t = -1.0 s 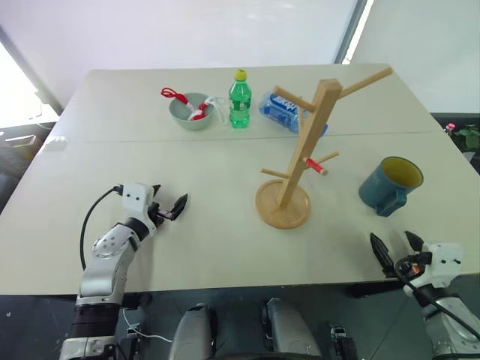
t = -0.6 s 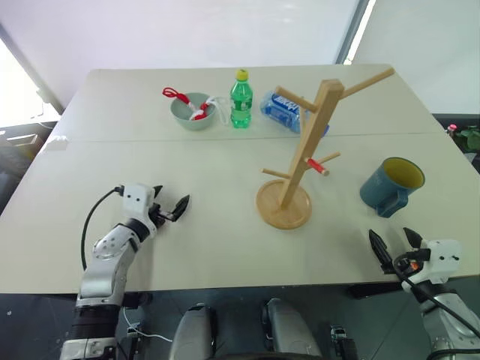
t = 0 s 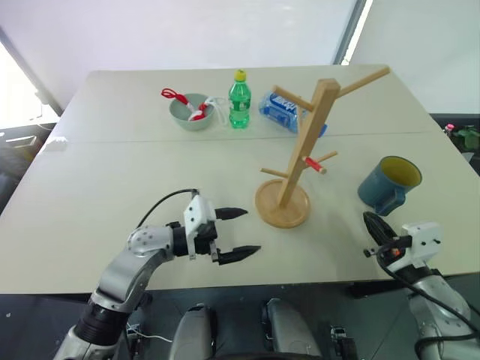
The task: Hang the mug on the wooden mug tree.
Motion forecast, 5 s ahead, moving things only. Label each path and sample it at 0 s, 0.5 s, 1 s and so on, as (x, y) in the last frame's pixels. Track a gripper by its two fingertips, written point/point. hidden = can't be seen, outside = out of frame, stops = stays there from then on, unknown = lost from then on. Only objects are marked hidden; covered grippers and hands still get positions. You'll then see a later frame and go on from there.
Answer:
blue mug with yellow interior: (391, 185) (392, 185) (399, 186) (399, 186) (399, 186) (376, 203) (342, 211) (291, 192) (289, 186) (279, 186) (278, 189)
left gripper: (248, 212)/(261, 247) (268, 214)/(278, 253) (269, 213)/(279, 251) (272, 213)/(281, 252) (272, 212)/(283, 251) (271, 211)/(282, 250) (265, 207)/(276, 245) (244, 191)/(255, 224) (241, 177)/(251, 211) (237, 160)/(246, 197) (237, 157)/(248, 193)
right gripper: (364, 214)/(367, 211) (380, 207)/(384, 205) (405, 208)/(409, 204) (401, 208)/(406, 204) (402, 206)/(408, 202) (390, 207)/(396, 202) (367, 198)/(374, 191) (319, 176)/(325, 170) (316, 170)/(324, 163) (304, 174)/(322, 159) (304, 178)/(344, 150)

